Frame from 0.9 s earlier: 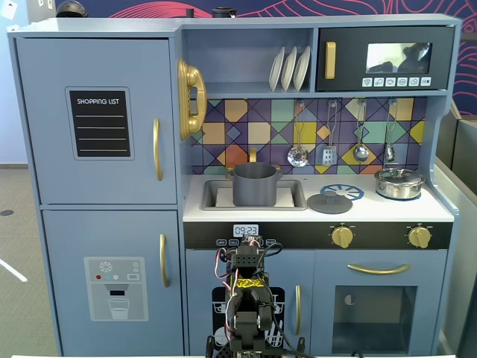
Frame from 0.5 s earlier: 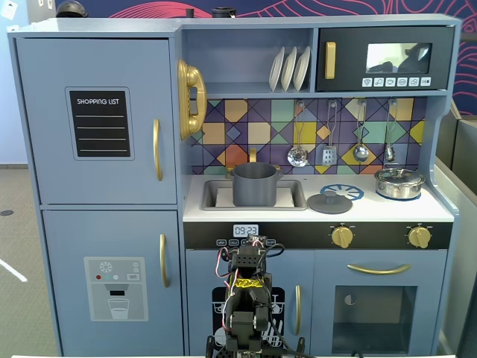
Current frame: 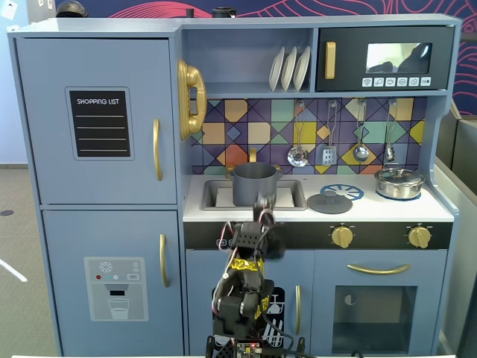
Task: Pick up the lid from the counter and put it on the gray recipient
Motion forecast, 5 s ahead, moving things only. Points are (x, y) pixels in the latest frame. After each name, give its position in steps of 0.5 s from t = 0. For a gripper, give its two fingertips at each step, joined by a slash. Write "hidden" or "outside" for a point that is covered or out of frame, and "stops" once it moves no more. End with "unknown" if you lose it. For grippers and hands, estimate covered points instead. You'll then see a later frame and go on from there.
gray pot lid: (329, 203) (329, 203) (329, 203) (329, 203) (329, 203) (331, 203) (329, 197) (307, 174) (275, 165) (255, 160) (254, 162)
black robot gripper: (274, 236)/(268, 234) (298, 219)/(287, 219) (322, 203)/(306, 204) (334, 199)/(316, 199) (342, 198)/(324, 197) (339, 196)/(326, 196) (331, 190)/(323, 190) (310, 167)/(302, 167) (279, 157)/(271, 157) (259, 152)/(251, 152) (259, 155)/(250, 155)

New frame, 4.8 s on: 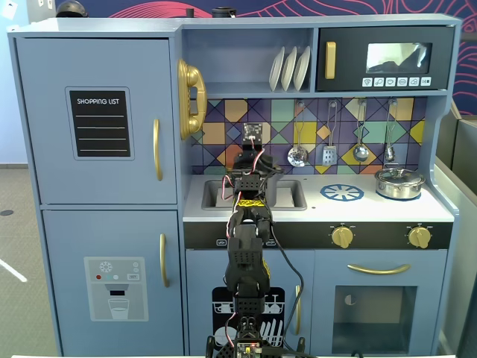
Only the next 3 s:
black robot gripper: (258, 154)/(250, 154) (262, 157)/(250, 157) (266, 160)/(250, 161) (262, 171)/(249, 171) (257, 182)/(247, 183) (253, 223)/(247, 223) (251, 260)/(248, 260)

